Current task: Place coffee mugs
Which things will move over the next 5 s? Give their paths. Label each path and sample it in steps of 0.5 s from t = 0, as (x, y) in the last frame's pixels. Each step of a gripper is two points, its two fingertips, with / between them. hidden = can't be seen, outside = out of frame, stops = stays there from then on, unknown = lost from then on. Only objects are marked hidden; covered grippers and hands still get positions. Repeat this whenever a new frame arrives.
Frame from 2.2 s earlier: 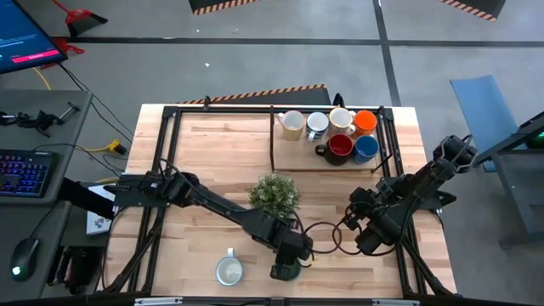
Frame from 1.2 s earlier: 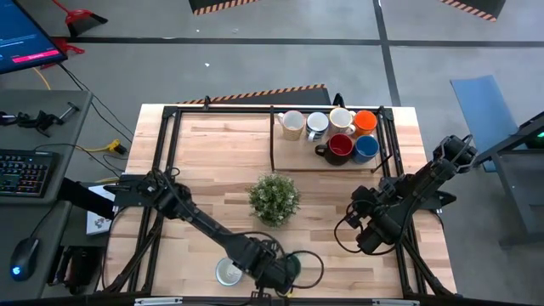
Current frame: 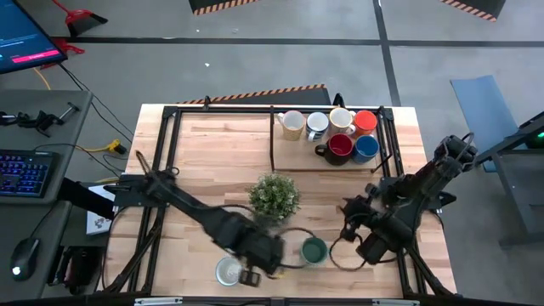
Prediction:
green mug: (314, 251) (314, 251) (314, 251) (314, 251) (314, 251) (318, 235) (324, 194) (321, 159) (310, 155) (308, 153) (308, 150)
robot's left gripper: (268, 251)/(268, 254) (219, 225)/(219, 228) (206, 198)/(206, 200) (219, 195)/(218, 197) (220, 191)/(220, 193) stops
robot's right gripper: (339, 205)/(342, 200) (322, 231)/(322, 224) (317, 226)/(319, 219) (319, 237)/(320, 231) (314, 244)/(315, 238) (312, 234)/(312, 234) (334, 177)/(335, 177) (319, 146)/(320, 146) (309, 148)/(309, 148) stops

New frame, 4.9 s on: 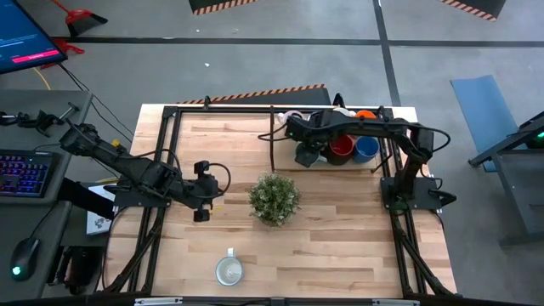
robot's left gripper: (223, 192)/(223, 194) (223, 192)/(223, 194) (223, 192)/(223, 194) (223, 192)/(223, 194) (223, 197)/(222, 200) (228, 239)/(227, 241) (231, 260)/(231, 262) (244, 257)/(243, 260) (245, 252)/(243, 260) (231, 252)/(230, 260) (229, 255)/(229, 262)
robot's right gripper: (310, 146)/(310, 146) (310, 146)/(310, 146) (311, 142)/(313, 139) (312, 143)/(314, 138) (330, 192)/(331, 186) (337, 213)/(339, 206) (334, 213)/(337, 206) (331, 225)/(333, 218) stops

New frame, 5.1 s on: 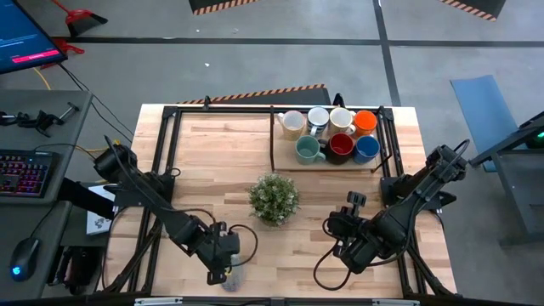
white mug with purple pattern: (231, 275) (230, 281) (229, 279) (228, 279) (227, 281) (227, 283) (228, 283) (232, 280) (239, 269) (246, 258) (247, 253)
robot's left gripper: (230, 256)/(230, 263) (230, 257)/(230, 264) (231, 258)/(231, 261) (231, 258)/(231, 259) (230, 254)/(230, 254) (205, 272)/(205, 272) (204, 298)/(204, 298) (223, 292)/(223, 292) (241, 273)/(241, 273) (248, 265)/(248, 265) (231, 260)/(231, 260)

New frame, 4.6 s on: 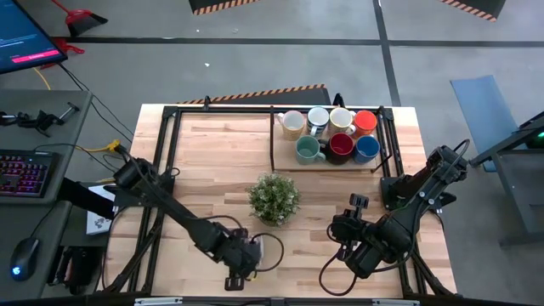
white mug with purple pattern: (247, 256) (247, 252) (247, 252) (247, 252) (247, 252) (247, 252) (251, 256) (254, 259) (255, 260) (259, 260) hidden
robot's left gripper: (248, 265)/(248, 265) (229, 260)/(229, 260) (218, 256)/(218, 256) (214, 250)/(215, 255) (217, 247)/(218, 254) (224, 241)/(225, 248) (234, 245)/(234, 253) (234, 245)/(235, 252) (237, 249)/(237, 257) (239, 251)/(240, 259) (249, 256)/(249, 263)
robot's right gripper: (333, 225)/(335, 218) (320, 236)/(322, 229) (293, 261)/(295, 255) (279, 261)/(282, 255) (267, 257)/(270, 252) (262, 258)/(265, 252) (257, 256)/(260, 250) (260, 255)/(262, 250) (257, 258)/(259, 252) (246, 260)/(248, 255) (253, 257)/(254, 254)

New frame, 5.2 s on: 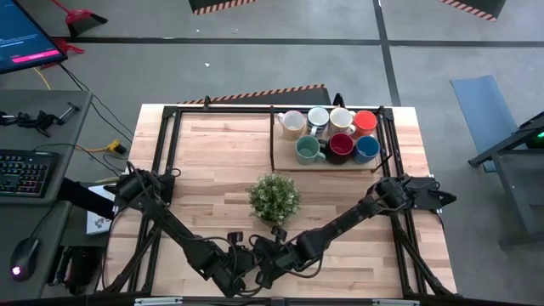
robot's left gripper: (252, 255)/(252, 263) (254, 254)/(254, 261) (257, 254)/(257, 262) (246, 256)/(246, 263) (242, 254)/(242, 262) (210, 229)/(210, 236) (199, 195)/(198, 203) (208, 208)/(207, 216) stops
robot's right gripper: (253, 257)/(255, 254) (256, 258)/(258, 255) (260, 257)/(261, 254) (262, 260)/(263, 257) (269, 267)/(270, 263) (301, 254)/(302, 250) (314, 256)/(315, 252) (314, 231)/(315, 228) (304, 241)/(304, 237) (297, 239)/(299, 235) (278, 260)/(278, 256)

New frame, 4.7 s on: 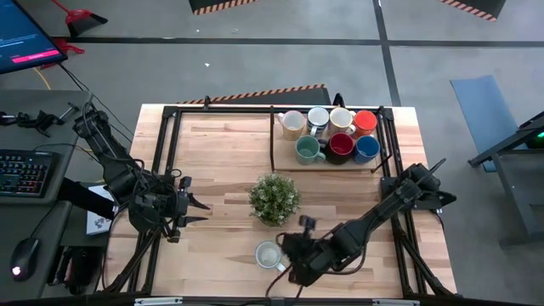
robot's right gripper: (285, 250)/(286, 246) (274, 269)/(274, 265) (269, 271)/(268, 267) (269, 268)/(268, 264) (271, 269)/(270, 265) (268, 268)/(267, 264) (256, 270)/(254, 266) (273, 270)/(269, 257) (284, 275)/(280, 261) stops

